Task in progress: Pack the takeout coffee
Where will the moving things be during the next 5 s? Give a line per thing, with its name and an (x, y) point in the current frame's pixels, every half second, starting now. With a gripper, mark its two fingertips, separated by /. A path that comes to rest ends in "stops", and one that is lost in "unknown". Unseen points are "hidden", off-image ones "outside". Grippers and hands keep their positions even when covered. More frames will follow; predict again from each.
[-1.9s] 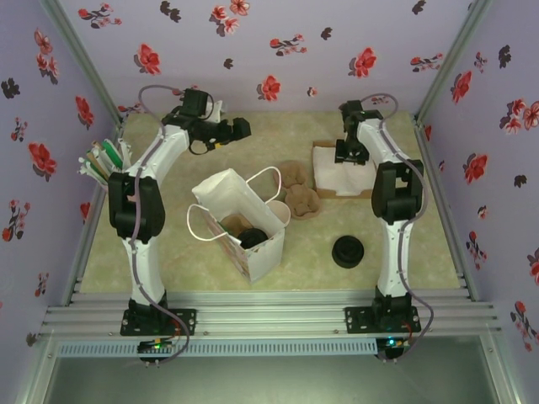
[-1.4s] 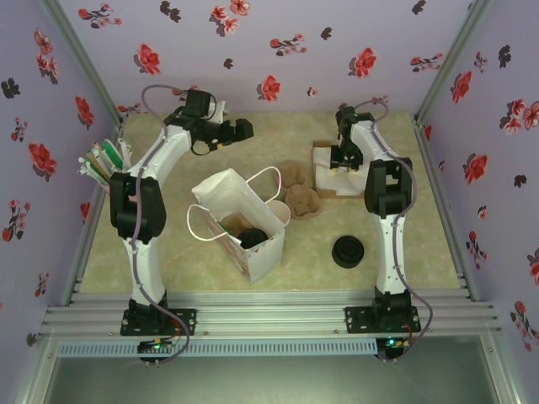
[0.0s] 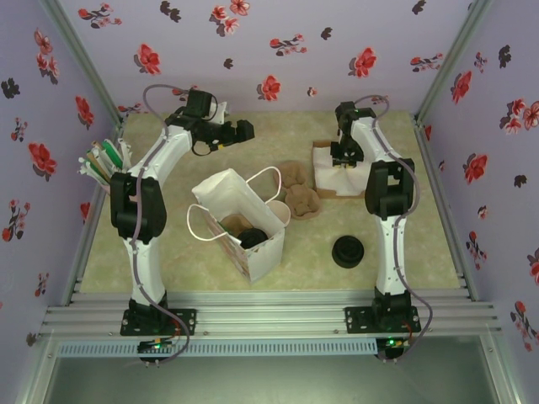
white paper napkin: (344, 170) (344, 166) (344, 162) (343, 141) (335, 131) (315, 140) (300, 148) (303, 154) (302, 155) (301, 150) (283, 142)
robot's left gripper: (232, 143)/(253, 136) (232, 144)/(253, 136) (227, 135)/(249, 130) (221, 118)/(244, 122) (239, 112)/(263, 138) (278, 128)/(293, 169) (292, 132)/(303, 172) (296, 133)/(306, 174) (298, 148)/(303, 166) (301, 151)/(301, 152) (294, 128)/(294, 129)
robot's right gripper: (338, 167)/(345, 168) (339, 167)/(343, 167) (347, 148)/(347, 149) (349, 132)/(349, 132) (345, 120)/(346, 121) (322, 130)/(323, 130) (305, 147)/(305, 147) (302, 151)/(303, 151) (300, 149)/(301, 149) (299, 147)/(308, 145) (345, 146)/(381, 142)

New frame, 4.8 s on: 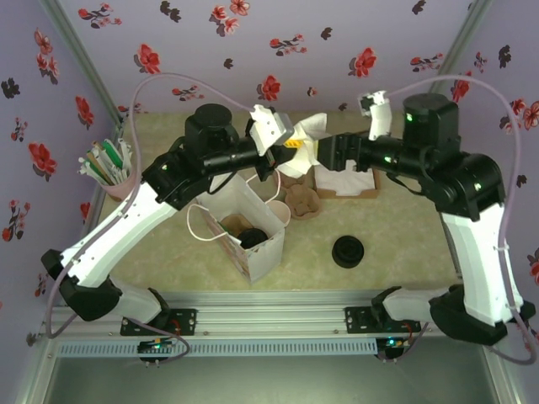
white paper napkin: (300, 146) (257, 136) (224, 148) (222, 179) (228, 200) (234, 212) (237, 216) stops
robot's left gripper: (301, 141)/(301, 141) (266, 123)/(266, 124) (204, 141)/(204, 141) (215, 174)/(215, 173) (221, 188)/(221, 187) (226, 193)/(227, 193) (229, 201)/(229, 201) (226, 203)/(235, 201) (227, 195)/(251, 191) (197, 185)/(234, 179) (146, 189)/(182, 180)
robot's right gripper: (316, 145)/(342, 139) (356, 151)/(395, 151) (344, 166)/(381, 168) (340, 175)/(376, 177) (337, 180)/(373, 182) (339, 181)/(374, 183) (339, 182)/(374, 184) (340, 182)/(375, 184) (342, 182)/(377, 185) (336, 184)/(369, 185) (324, 190)/(353, 190)

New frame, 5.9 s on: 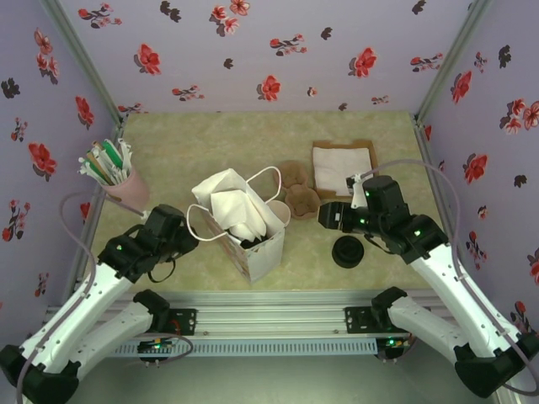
white paper bag: (241, 224) (241, 224) (239, 222) (235, 219) (231, 217) stops
robot's left gripper: (184, 241)/(192, 236) (198, 230)/(205, 225) (201, 220)/(206, 214) (201, 206)/(206, 201) (196, 195)/(203, 187) (165, 201)/(186, 182) (150, 200)/(177, 187) (143, 193)/(173, 185) (145, 190)/(174, 186) stops
robot's right gripper: (320, 213)/(335, 214) (301, 242)/(307, 242) (280, 248)/(286, 247) (264, 244)/(270, 242) (262, 237)/(270, 235) (293, 221)/(321, 214) (350, 202)/(387, 201) (378, 193)/(411, 201) (395, 197)/(423, 211) (385, 188)/(414, 199) (377, 184)/(405, 193)

